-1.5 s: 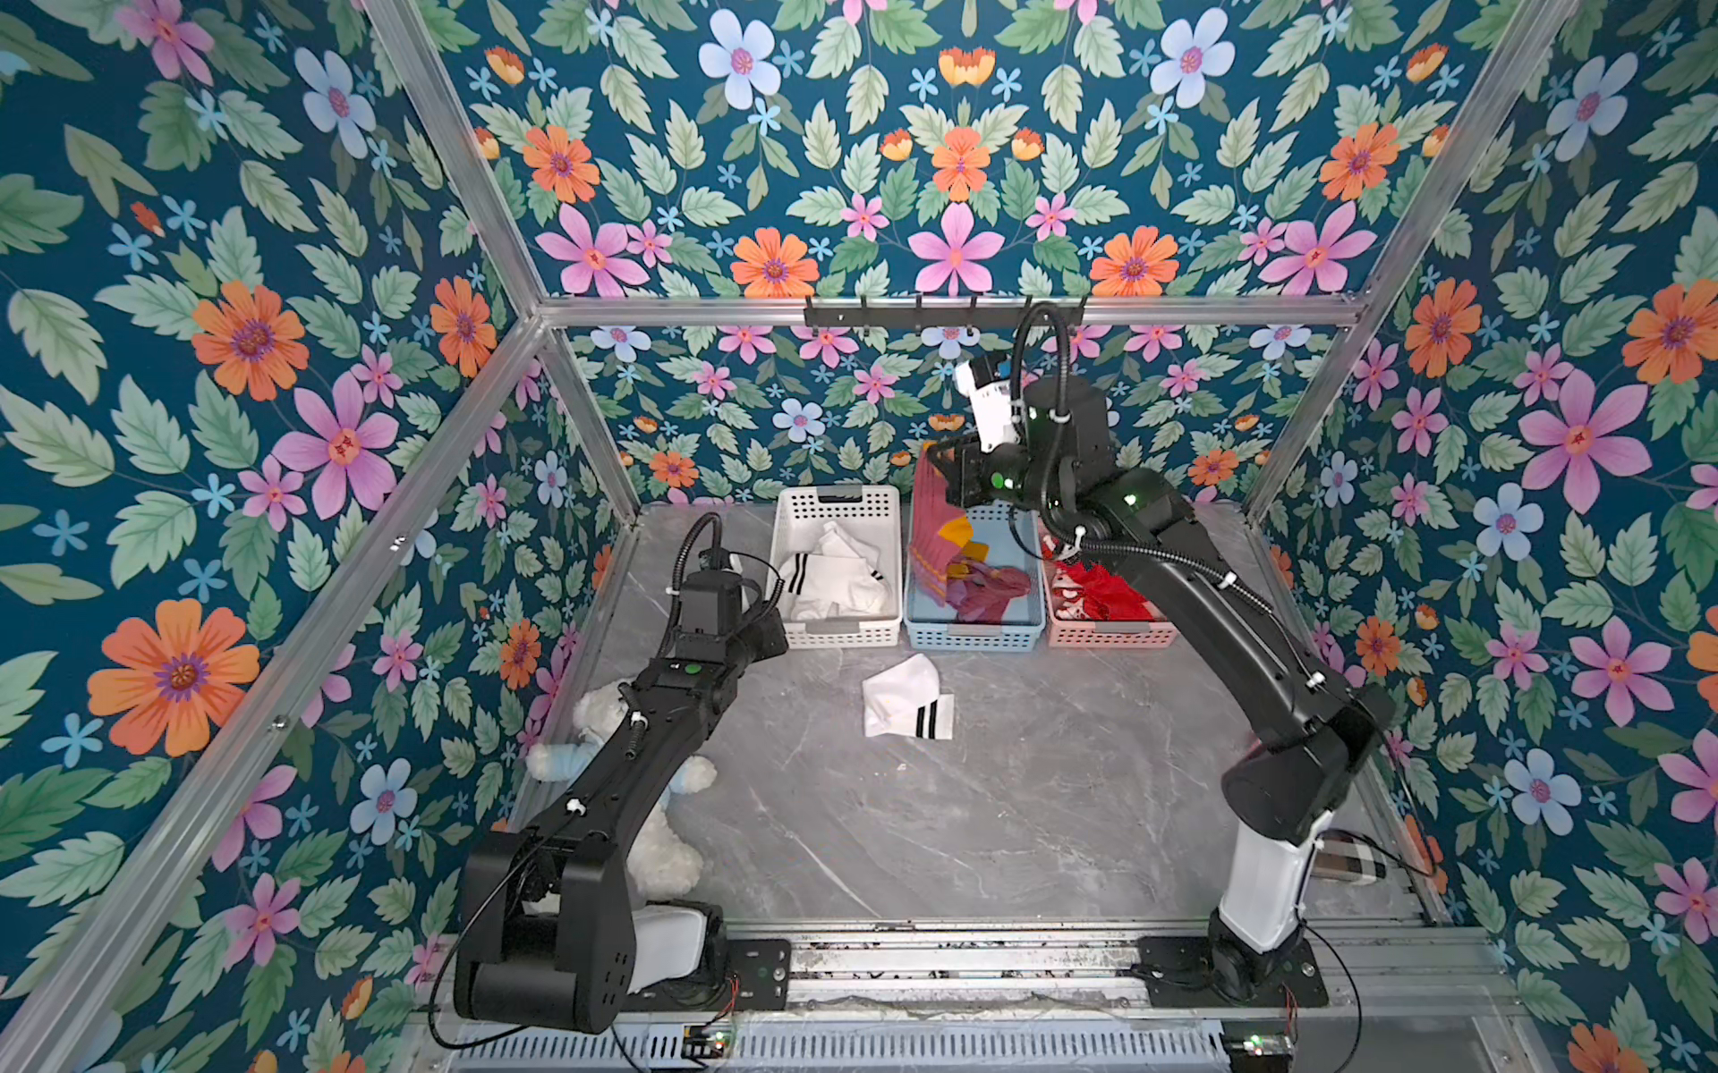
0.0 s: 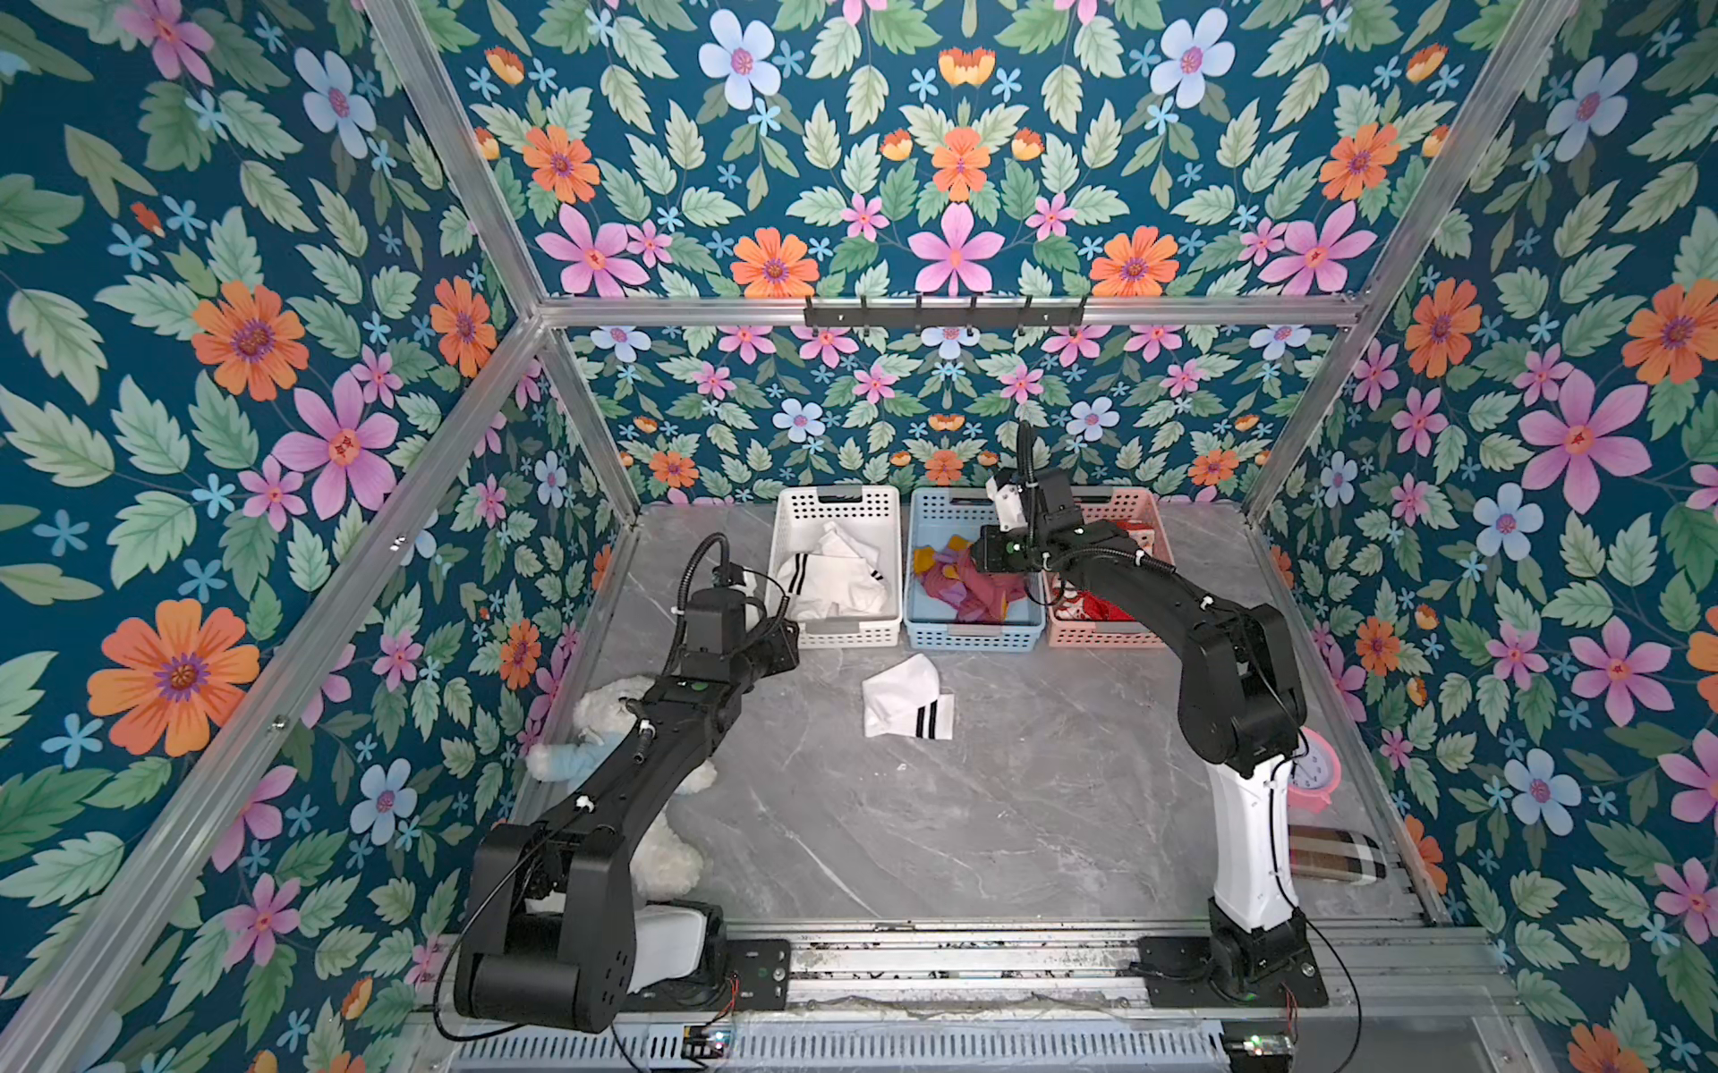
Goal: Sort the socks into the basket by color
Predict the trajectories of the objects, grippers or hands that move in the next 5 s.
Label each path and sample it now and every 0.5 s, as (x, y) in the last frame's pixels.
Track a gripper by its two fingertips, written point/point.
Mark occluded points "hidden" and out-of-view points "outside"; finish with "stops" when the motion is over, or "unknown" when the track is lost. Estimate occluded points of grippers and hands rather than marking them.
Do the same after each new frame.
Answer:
white sock with black stripes: (907, 700) (907, 700) (907, 700) (907, 700) hidden hidden hidden hidden (937, 633) (916, 598) (881, 573)
left gripper: (781, 628)/(797, 660) (812, 630)/(825, 665) (861, 644)/(869, 681) (911, 662)/(907, 705) (958, 685)/(948, 728) (980, 697)/(965, 738) (984, 699)/(967, 733) (977, 695)/(972, 711) (943, 645)/(939, 659) (896, 586)/(893, 600) (848, 556)/(848, 570)
right gripper: (977, 542)/(980, 569) (965, 560)/(968, 587) (966, 556)/(970, 584) (995, 560)/(1004, 590) (1046, 610)/(1058, 644) (1067, 635)/(1080, 670) (1070, 642)/(1083, 677) (1076, 646)/(1087, 684) stops

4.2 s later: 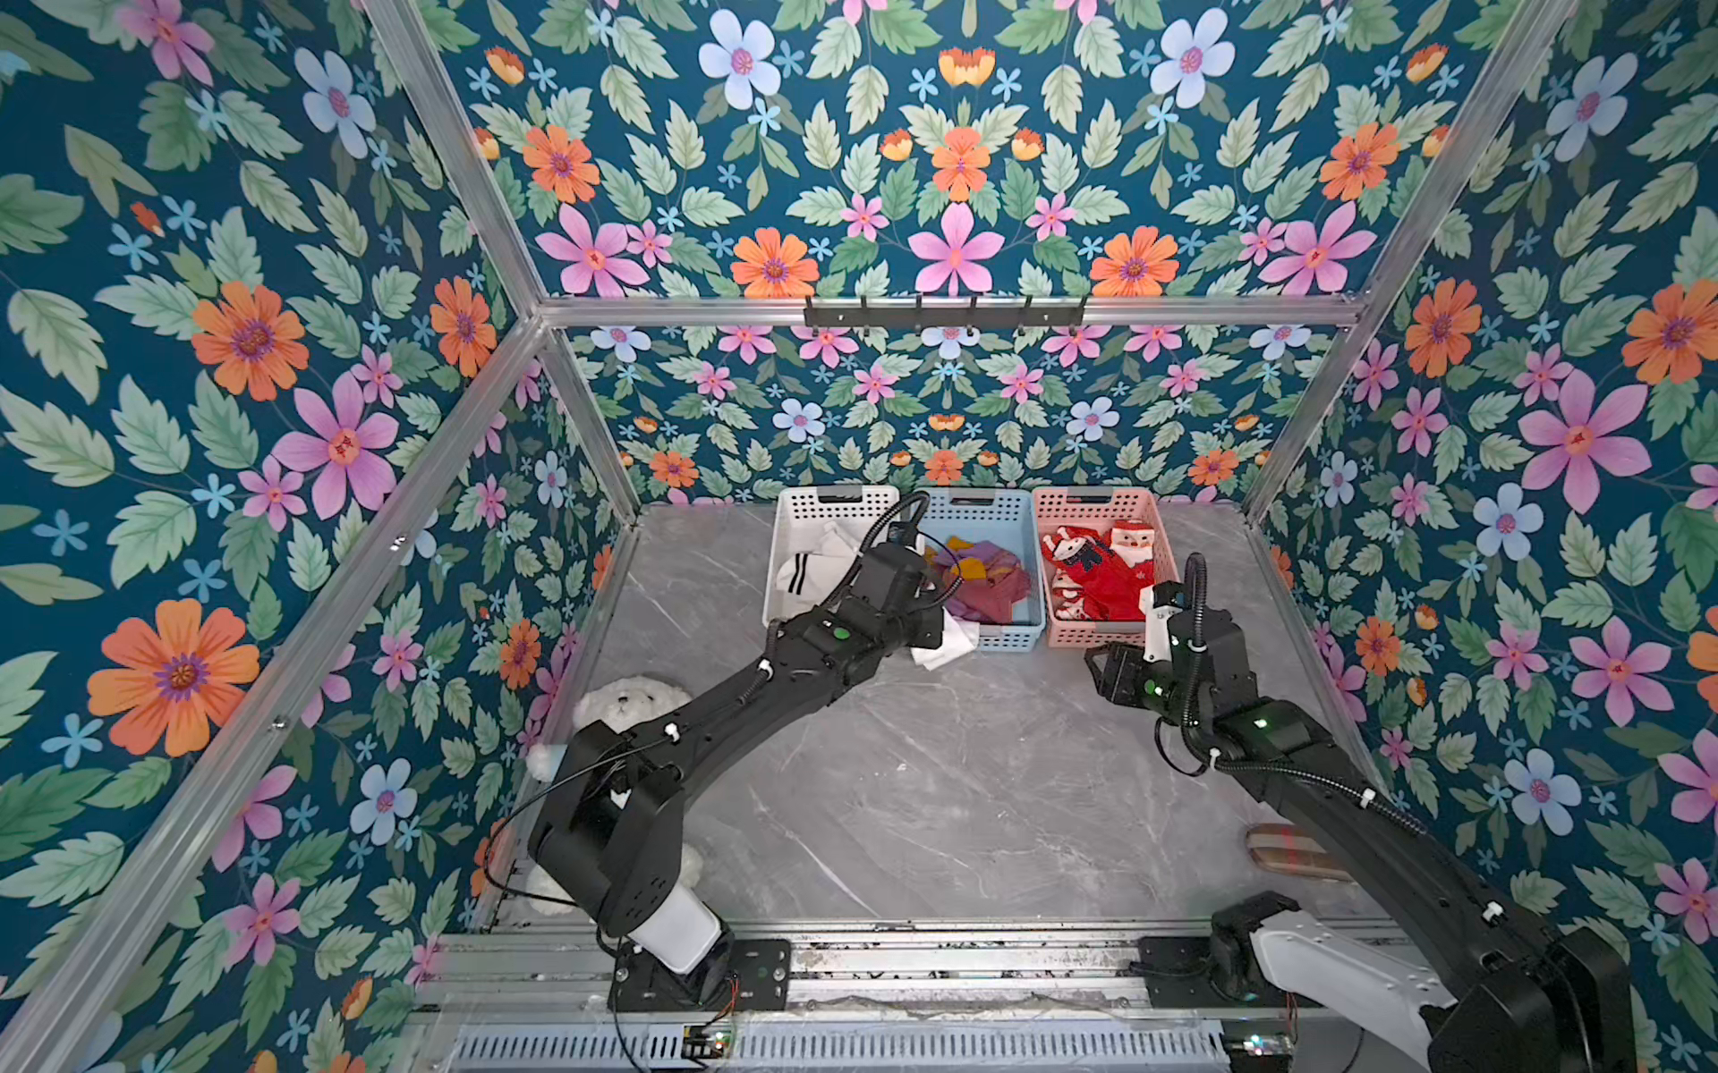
white sock with black stripes: (937, 633) (902, 588) (867, 563) (844, 573) stops
left gripper: (929, 625)/(926, 638) (877, 574)/(875, 588) (829, 545)/(829, 558) (819, 541)/(819, 555) (819, 520)/(819, 542) (822, 528)/(822, 558) (822, 526)/(822, 555) (807, 513)/(808, 544) (781, 509)/(787, 546) (765, 533)/(773, 569) (747, 585)/(762, 615)
right gripper: (1087, 655)/(1098, 692) (1086, 655)/(1097, 692) (1084, 655)/(1095, 692) (1077, 651)/(1088, 686) (1070, 650)/(1081, 682) (1065, 652)/(1079, 684) (1065, 648)/(1078, 679) (1077, 629)/(1089, 665) (1111, 612)/(1115, 651) (1154, 601)/(1150, 641) (1190, 611)/(1180, 650)

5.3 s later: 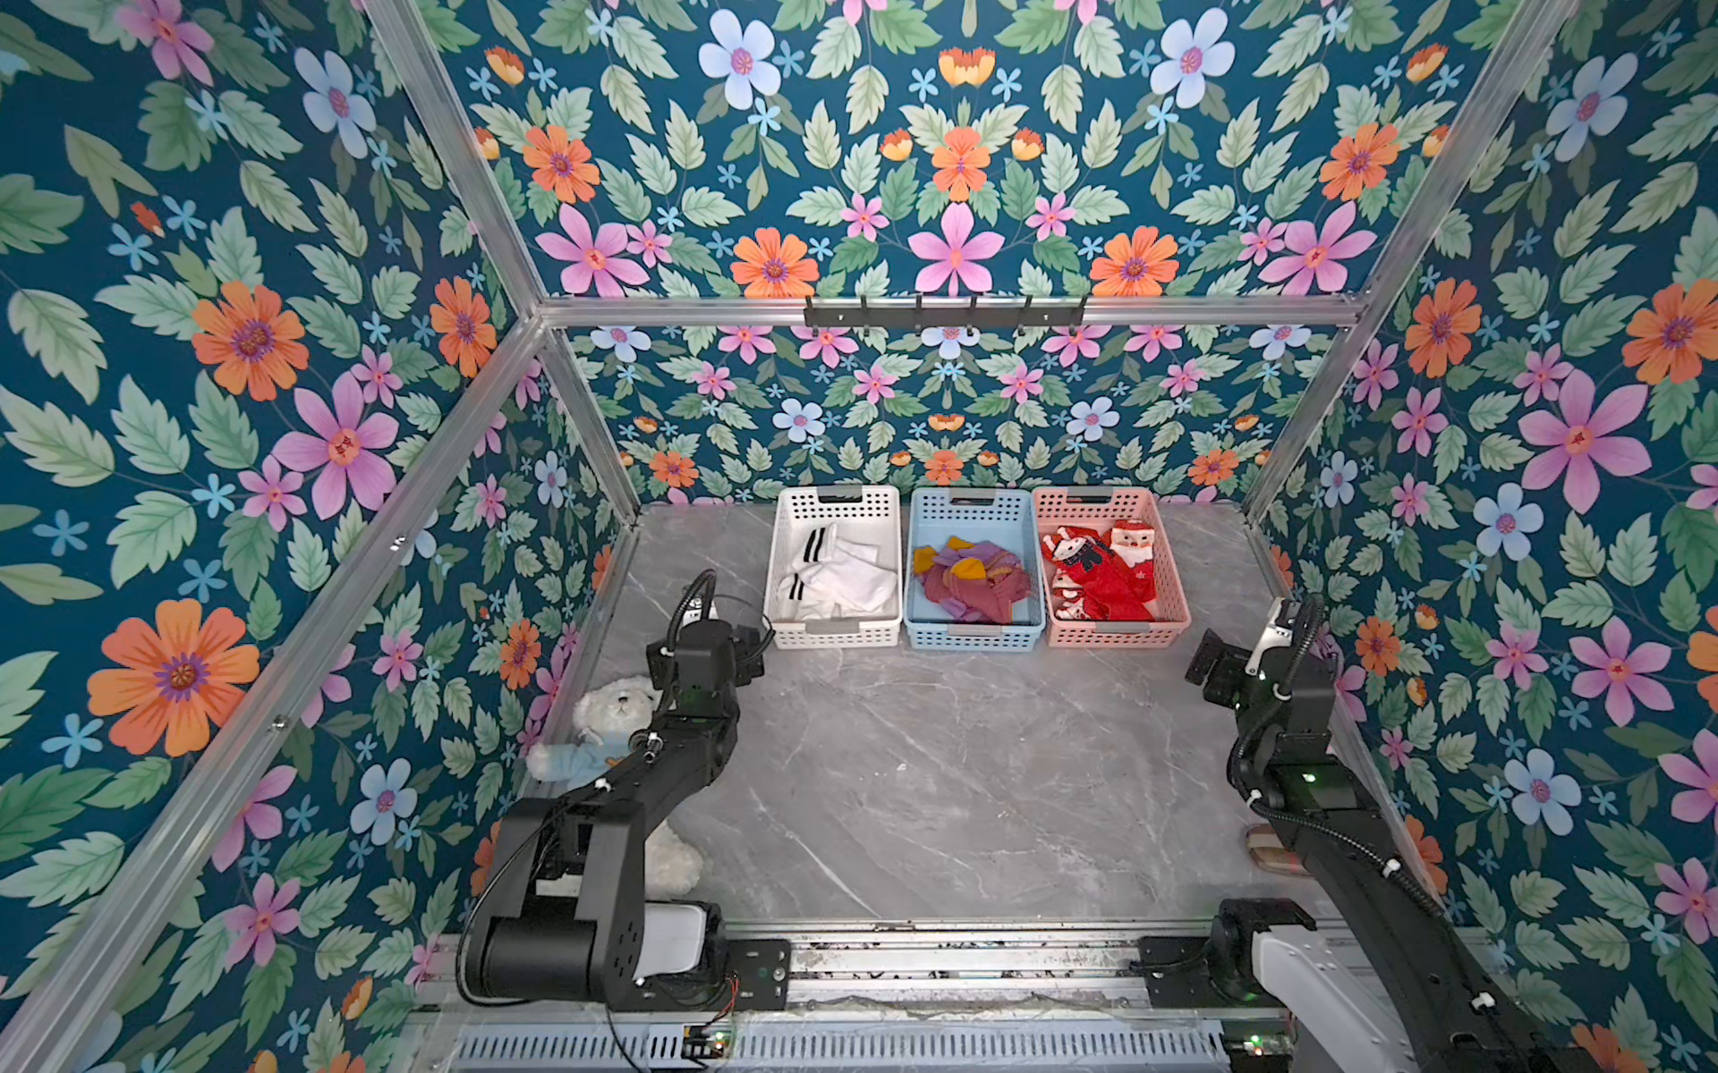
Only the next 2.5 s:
right gripper: (1203, 638)/(1189, 676) (1191, 644)/(1180, 682) (1171, 651)/(1163, 689) (1145, 658)/(1143, 698) (1130, 663)/(1130, 703) (1130, 663)/(1130, 703)

